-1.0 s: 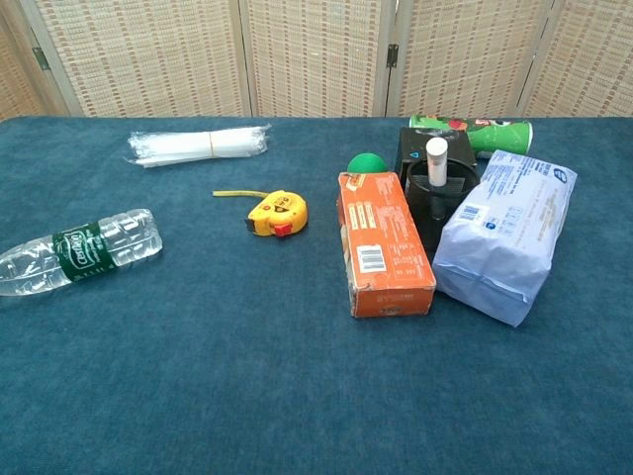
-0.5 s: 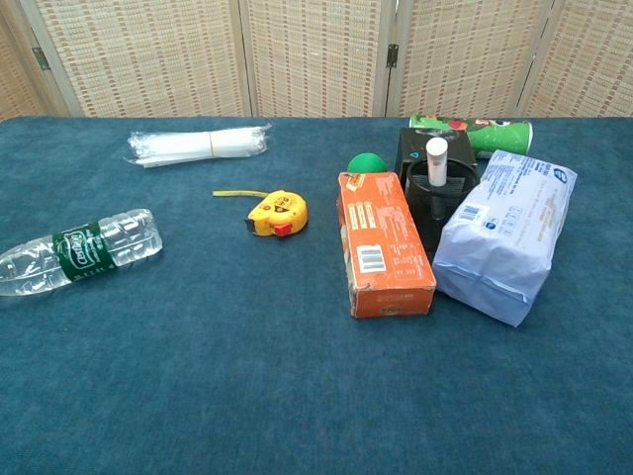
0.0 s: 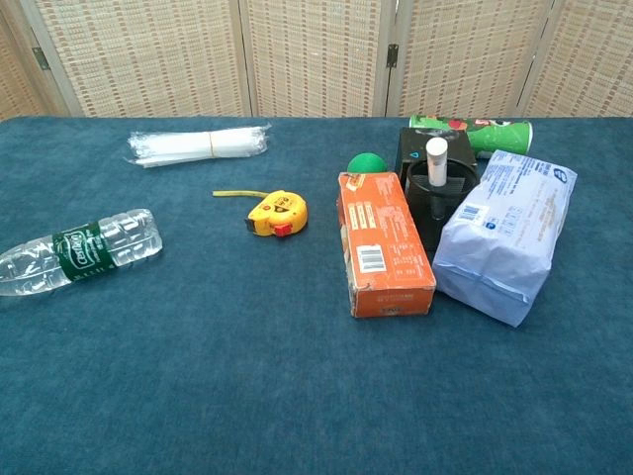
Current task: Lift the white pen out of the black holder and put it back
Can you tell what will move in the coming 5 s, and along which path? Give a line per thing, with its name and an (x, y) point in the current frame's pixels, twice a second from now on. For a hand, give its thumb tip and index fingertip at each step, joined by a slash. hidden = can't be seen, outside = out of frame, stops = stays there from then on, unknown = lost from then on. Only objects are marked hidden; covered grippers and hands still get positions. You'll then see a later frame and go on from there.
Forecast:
white pen-like translucent tube: (438, 183) (438, 183) (436, 182) (432, 179) (428, 168) (477, 81) (480, 65) (486, 51) (499, 50) (504, 55) (486, 55)
five-fingered robot hand: outside (533, 173)/(517, 131) (461, 183)/(454, 149) (431, 180)/(433, 145) (427, 169)/(434, 136) (481, 74)/(500, 47) (498, 24)/(514, 10) (503, 12)/(520, 3) (509, 21)/(525, 8) (509, 33)/(525, 17) (508, 16)/(523, 7)

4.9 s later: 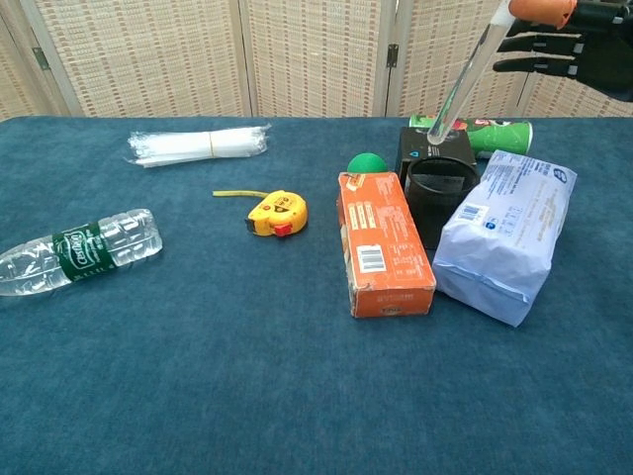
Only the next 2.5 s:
white pen-like translucent tube: (485, 50) (494, 71) (471, 69) (440, 115) (428, 154) (420, 166)
five-fingered robot hand: (511, 7)/(526, 0) (494, 53)/(508, 37) (483, 35)/(498, 21) (443, 98)/(454, 84) (434, 138)/(436, 119) (451, 143)/(456, 66)

